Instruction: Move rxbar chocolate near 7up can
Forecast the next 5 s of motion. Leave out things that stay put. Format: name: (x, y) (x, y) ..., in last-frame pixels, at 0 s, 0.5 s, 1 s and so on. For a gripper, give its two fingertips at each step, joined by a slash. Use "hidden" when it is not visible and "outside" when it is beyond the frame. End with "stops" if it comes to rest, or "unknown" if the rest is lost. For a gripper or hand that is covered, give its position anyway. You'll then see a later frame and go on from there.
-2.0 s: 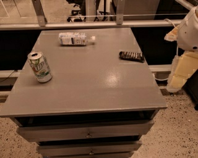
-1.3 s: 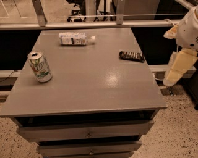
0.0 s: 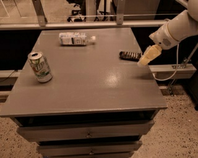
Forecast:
black chocolate bar: (132, 57) (132, 56) (132, 56) (131, 55) (127, 52) (118, 50) (105, 56) (105, 66) (105, 69) stops
robot gripper: (140, 65)/(149, 36) (137, 63)/(144, 43) (133, 60)/(138, 49) (131, 56)/(133, 51) (131, 48)/(130, 45) (123, 45)/(122, 42) (109, 48)/(108, 45) (96, 55)/(94, 52) (90, 60)/(88, 57) (95, 62)/(96, 55) (100, 69)/(104, 51)

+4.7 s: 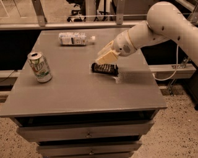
black chocolate bar: (105, 69) (105, 69) (105, 69) (105, 69) (102, 67) (98, 63) (94, 60) (84, 60) (75, 63) (69, 68) (66, 75)
robot gripper: (97, 63)/(98, 54) (102, 72)/(106, 50) (105, 79)/(110, 51) (104, 75)/(106, 59) (101, 70)/(102, 60) (97, 64)/(97, 58) (93, 59)/(92, 56) (83, 59)/(82, 56) (74, 62)/(73, 59) (68, 67)/(67, 64) (63, 73)/(64, 65)

